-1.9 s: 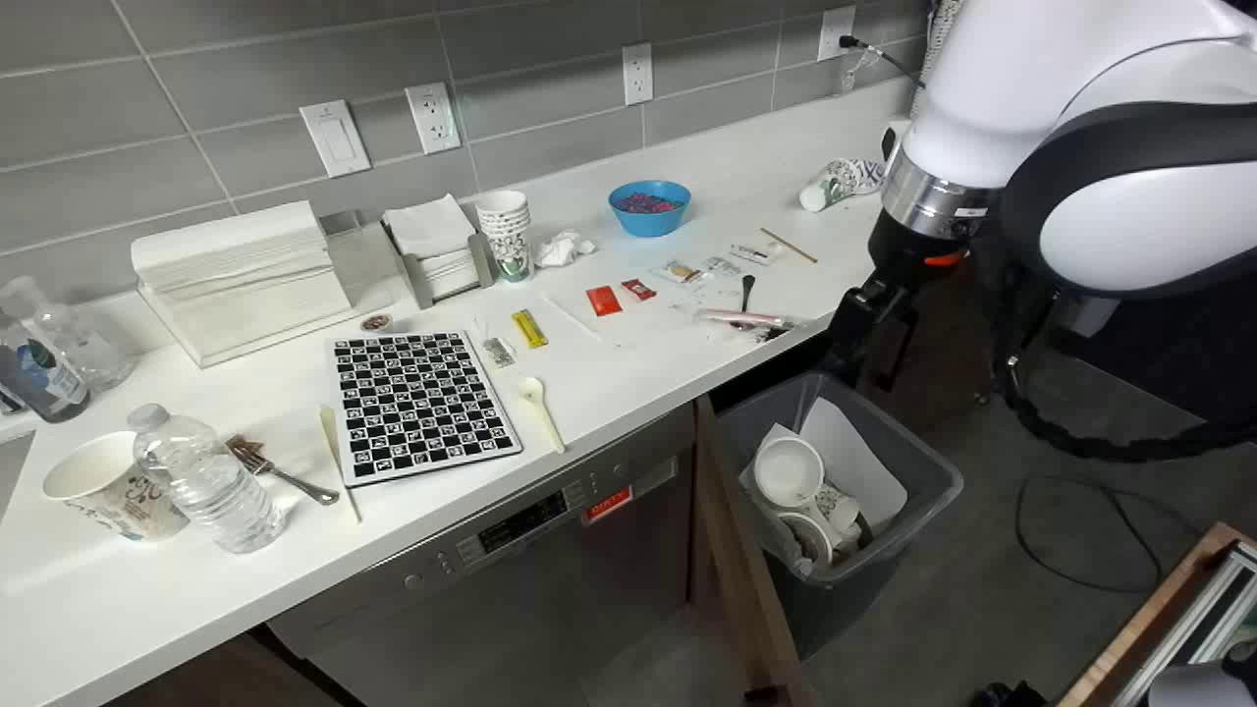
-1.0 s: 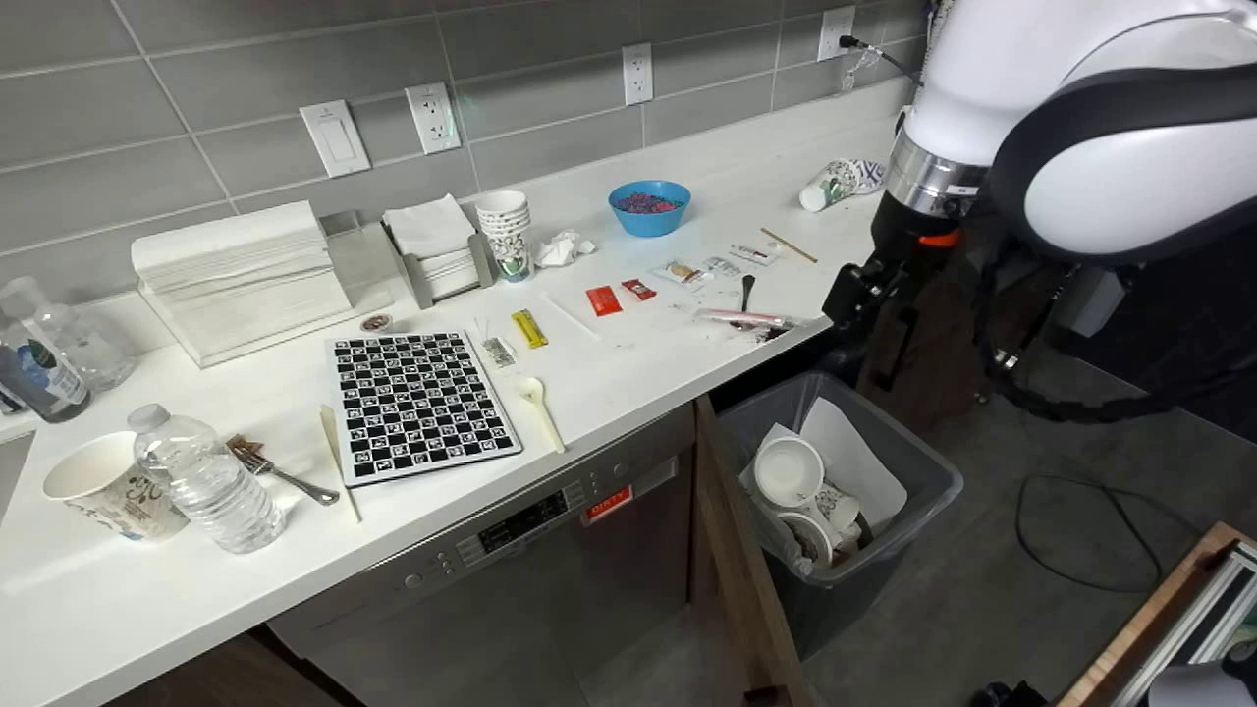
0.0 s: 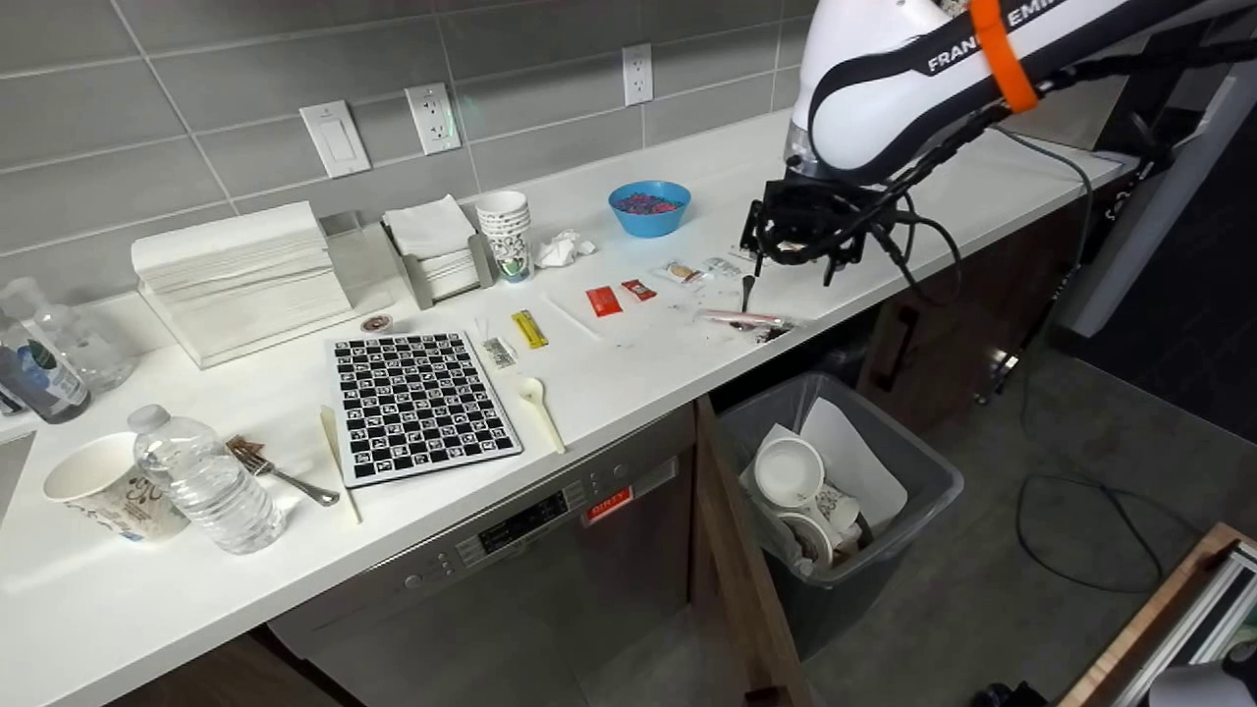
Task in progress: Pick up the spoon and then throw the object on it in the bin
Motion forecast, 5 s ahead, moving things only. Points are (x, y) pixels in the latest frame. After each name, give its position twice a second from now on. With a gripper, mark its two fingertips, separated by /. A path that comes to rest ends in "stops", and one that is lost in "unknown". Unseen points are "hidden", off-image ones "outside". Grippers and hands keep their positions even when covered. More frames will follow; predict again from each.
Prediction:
gripper: (823, 280)/(760, 272) (804, 282)/(744, 272) (783, 289)/(726, 278) (776, 291)/(722, 283) (766, 301)/(714, 293) (763, 307)/(713, 299) (755, 308)/(715, 301) (747, 308)/(721, 304) (745, 311)/(723, 308) stops

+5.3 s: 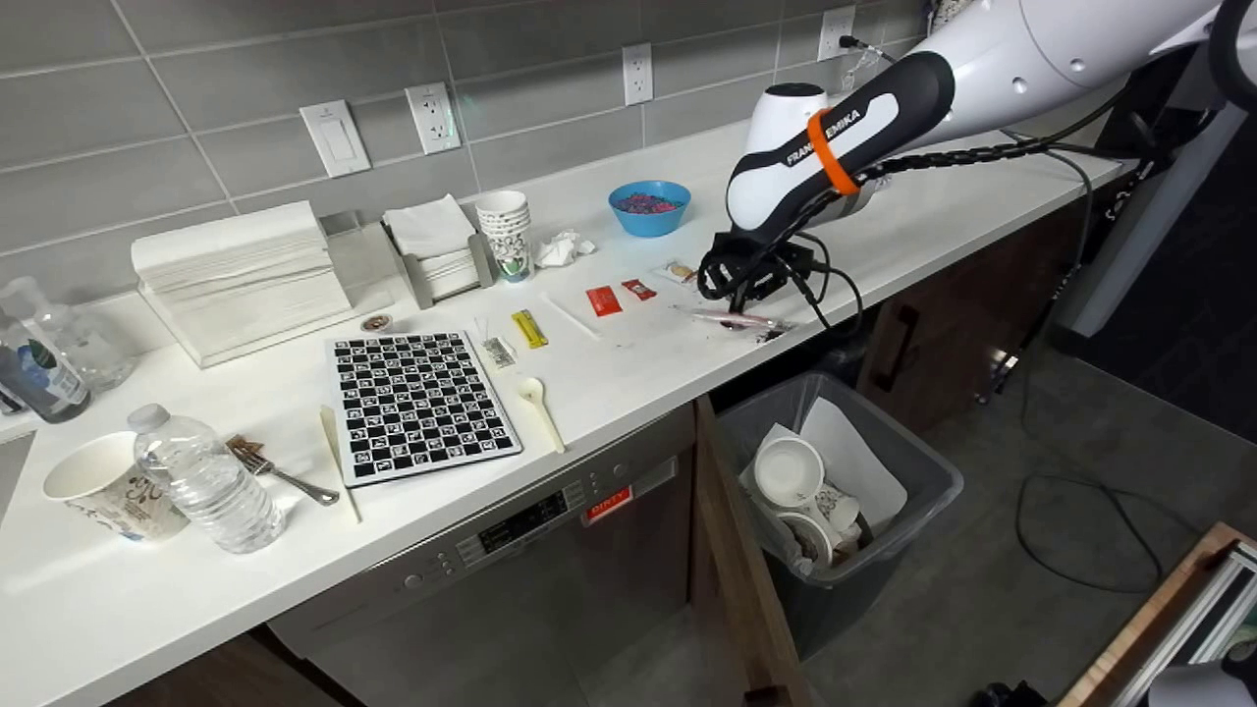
black spoon: (740, 304) (740, 304) (736, 300) (736, 298) (744, 298) (752, 295) (762, 293) (772, 289) (780, 286) (788, 284) (798, 280)
clear plastic zip bag: (738, 322) (738, 322) (735, 317) (736, 316) (744, 316) (754, 313) (764, 310) (775, 307) (784, 303) (792, 300) (800, 297)
gripper: (737, 312)/(733, 311) (737, 312)/(732, 311) (734, 307)/(729, 306) (736, 306)/(731, 305) (745, 309)/(739, 308) (754, 304)/(748, 303) (764, 300)/(759, 299) (775, 297)/(769, 296) (782, 290)/(776, 289) (789, 287)/(783, 286) (800, 284)/(793, 282)

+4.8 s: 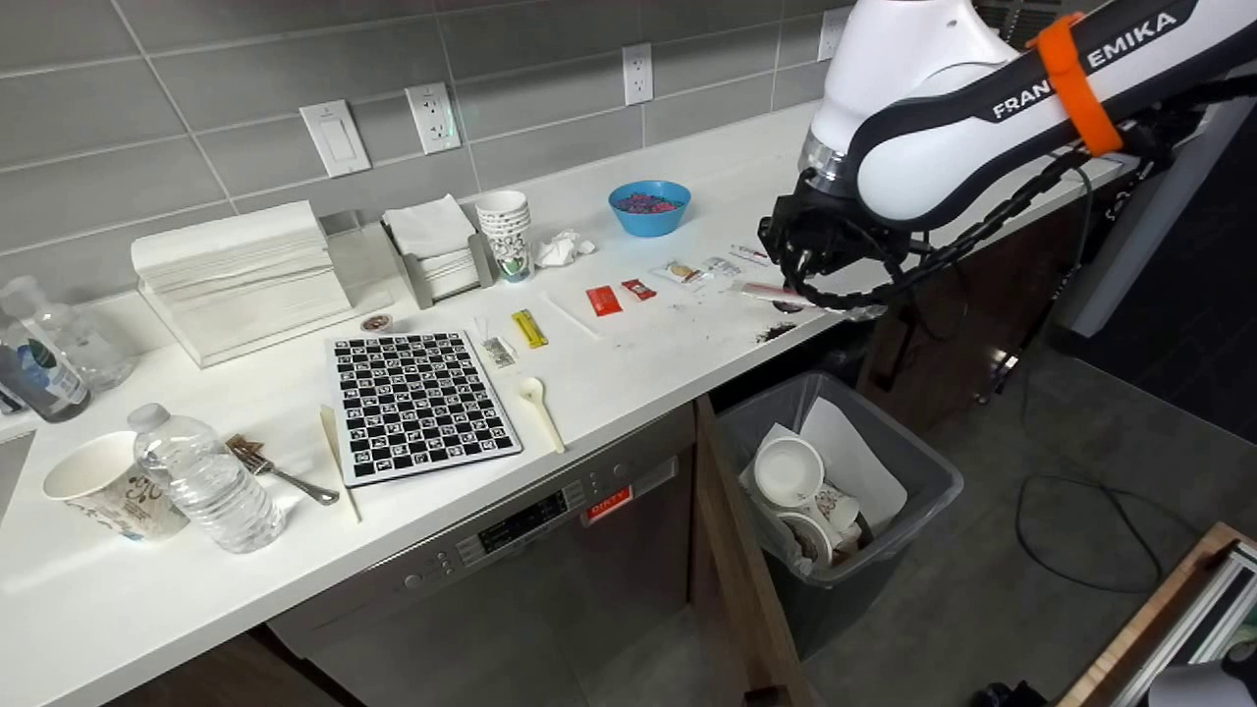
black spoon: (793, 281) (805, 278) (807, 277) (807, 277) (808, 273) (809, 268) (809, 263) (801, 212) (819, 189) (828, 194) (837, 199)
clear plastic zip bag: (797, 298) (804, 294) (805, 293) (805, 293) (806, 288) (807, 283) (807, 277) (809, 254) (784, 528) stops
gripper: (795, 285)/(788, 284) (808, 280)/(802, 279) (809, 279)/(803, 278) (809, 279)/(803, 278) (809, 279)/(803, 278) (809, 279)/(803, 278) (810, 266)/(803, 264) (791, 207)/(785, 204) (798, 180)/(794, 176) (801, 184)/(796, 181) (815, 200)/(811, 197)

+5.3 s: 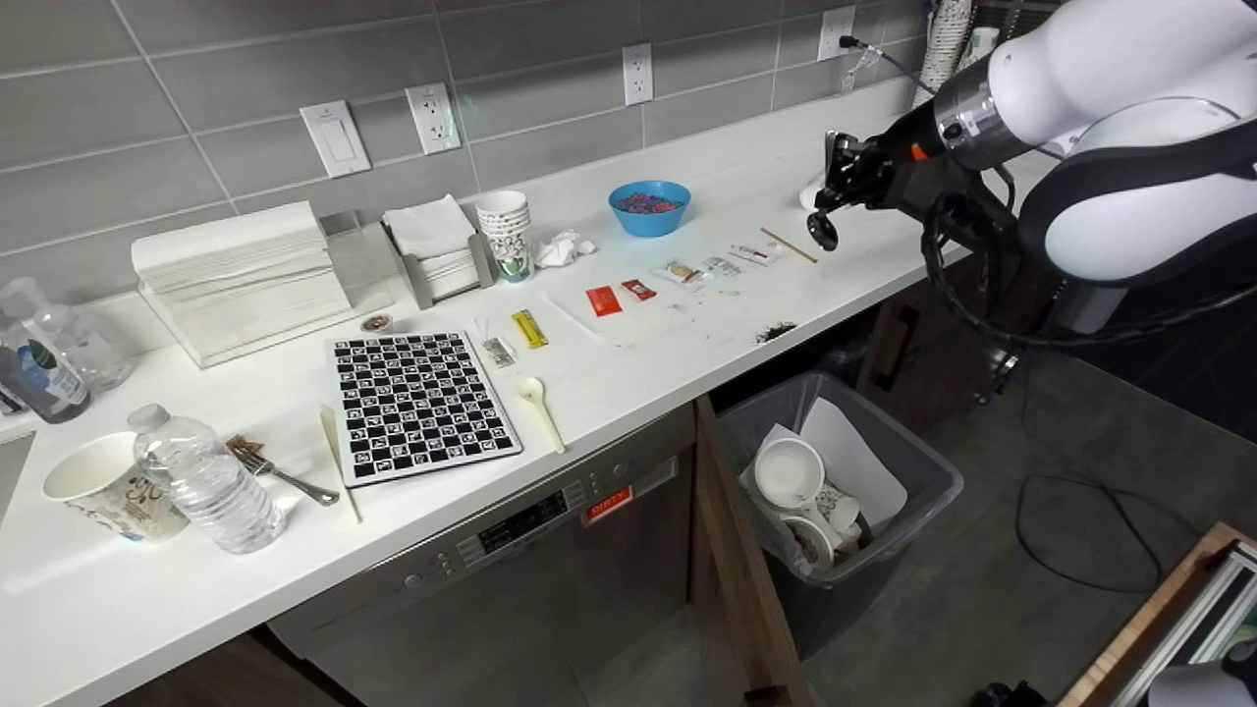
black spoon: (843, 202) (851, 180) (857, 161) (848, 162) (817, 170) (792, 185) (768, 202) (759, 213) (742, 235) (730, 253) (721, 271)
gripper: (824, 204)/(818, 202) (841, 169)/(836, 167) (841, 166)/(836, 164) (832, 167)/(826, 165) (800, 179)/(795, 177) (769, 207)/(764, 205) (755, 219)/(750, 217) (750, 233)/(745, 231) (733, 255)/(728, 253) (722, 274)/(717, 271) (716, 294)/(711, 292)

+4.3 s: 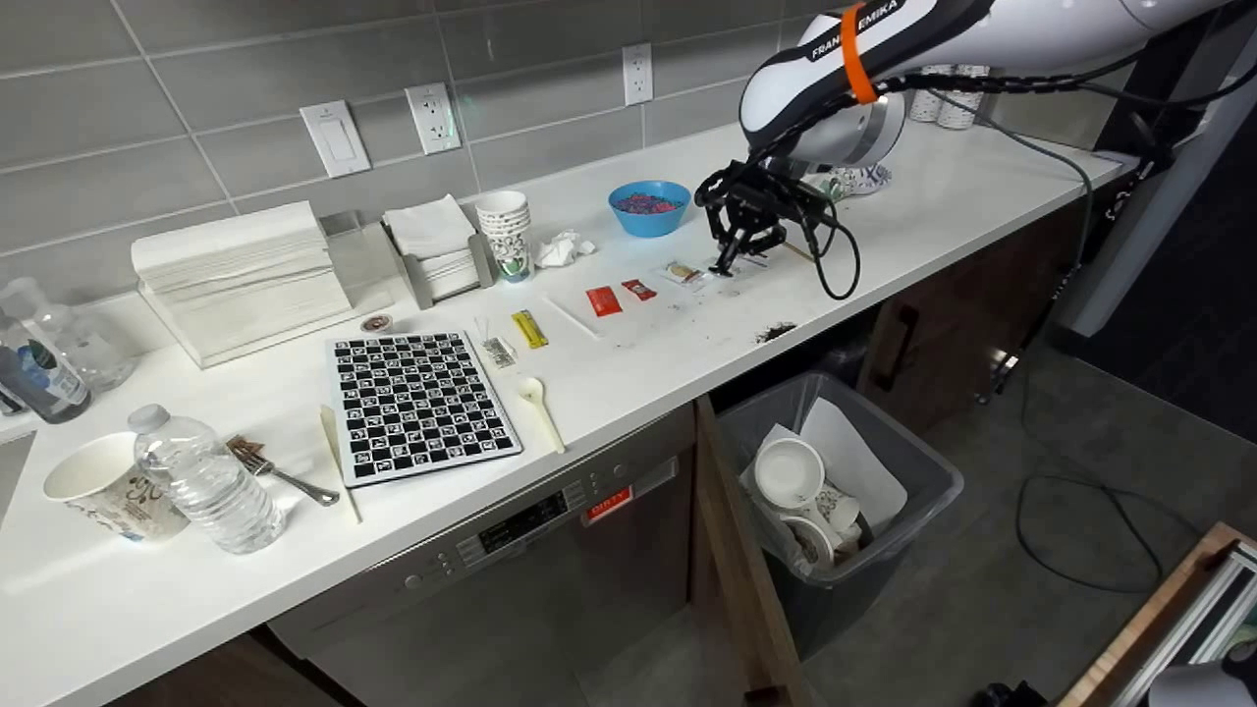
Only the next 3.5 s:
black spoon: (733, 247) (724, 265) (716, 282) (709, 287) stops
gripper: (726, 266)/(721, 264) (717, 288)/(713, 286) (712, 299)/(708, 297) (707, 302)/(701, 300) (720, 303)/(688, 288) (733, 265)/(688, 242) (746, 236)/(695, 216) (758, 220)/(700, 208)

